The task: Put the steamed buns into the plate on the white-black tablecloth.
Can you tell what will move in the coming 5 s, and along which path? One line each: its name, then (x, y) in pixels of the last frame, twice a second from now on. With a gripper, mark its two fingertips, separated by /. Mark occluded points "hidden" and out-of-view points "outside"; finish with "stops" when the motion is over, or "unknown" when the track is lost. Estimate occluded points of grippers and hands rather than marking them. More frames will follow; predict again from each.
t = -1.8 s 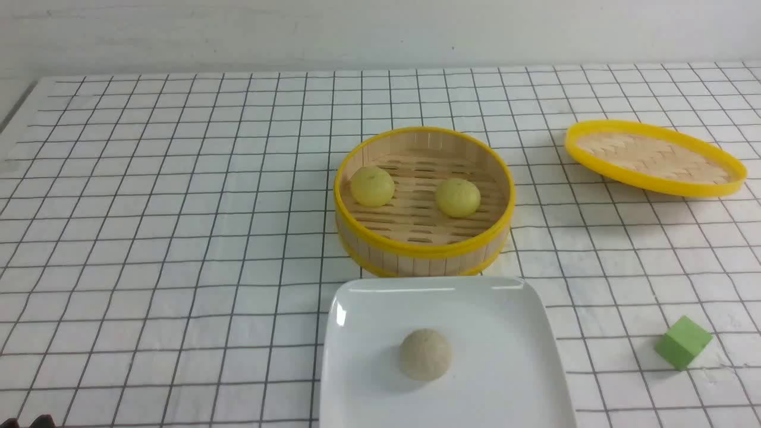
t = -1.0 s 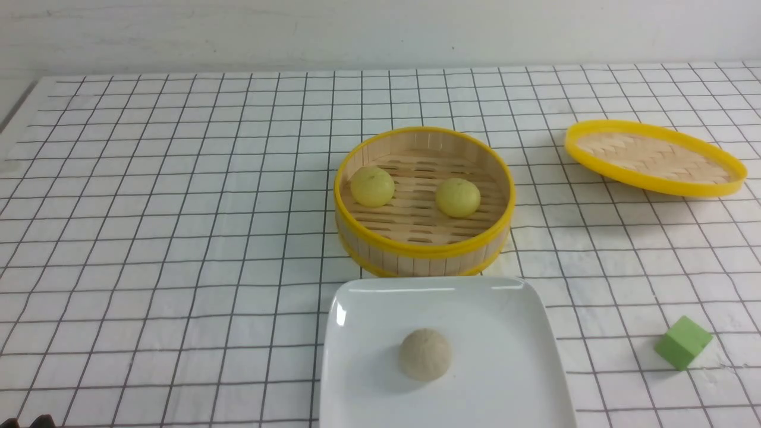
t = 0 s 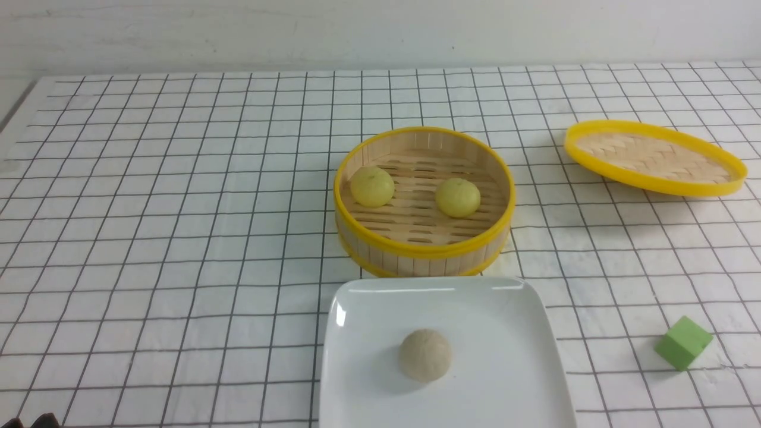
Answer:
yellow steamed bun: (458, 197) (458, 197) (458, 197) (458, 197) (462, 195) (478, 200) (483, 263) (489, 326) (492, 364) stops
yellow steamed bun: (372, 187) (372, 187) (372, 187) (372, 187) (372, 187) (372, 187) (372, 187) (372, 187) (372, 187) (373, 188) (357, 123)
robot's left gripper: outside (89, 416)/(90, 397) outside (112, 393)/(116, 392) (110, 388)/(120, 384) (109, 386)/(121, 382) (109, 366)/(123, 361) (161, 314)/(165, 313) (335, 204)/(351, 201) (359, 170)/(385, 171) (381, 130)/(382, 130)
robot's right gripper: outside outside outside (512, 220)/(526, 217) (453, 197)/(476, 191) (504, 182)/(506, 181) (474, 348)/(499, 338) (695, 336)/(695, 336) (758, 417)/(758, 417) (750, 401)/(751, 401) (748, 398)/(750, 397)

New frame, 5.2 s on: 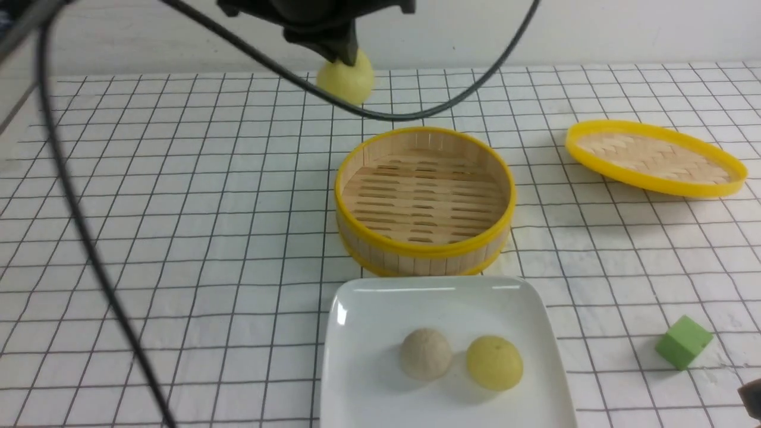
yellow steamed bun: (345, 78) (359, 325) (366, 325) stops
robot's left gripper: (346, 60)/(348, 60) (361, 302)/(366, 302) (361, 306)/(396, 307) (359, 252)/(359, 252) (358, 251)/(358, 251) (344, 241)/(344, 241) (339, 221)/(339, 221) (185, 259)/(186, 259) (125, 361)/(126, 361) (119, 361)/(121, 361) (48, 379)/(52, 379)
robot's right gripper: (750, 400)/(753, 398) outside outside outside outside outside outside outside stops

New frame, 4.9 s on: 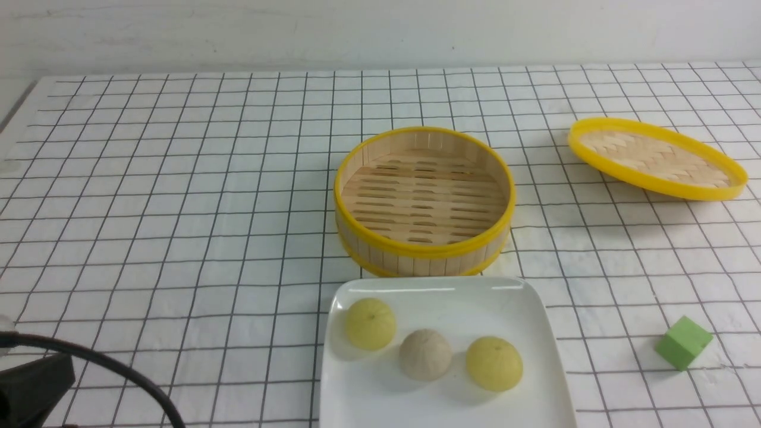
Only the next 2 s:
robot's left gripper: (60, 369)/(64, 369) (95, 398)/(100, 399) outside outside outside

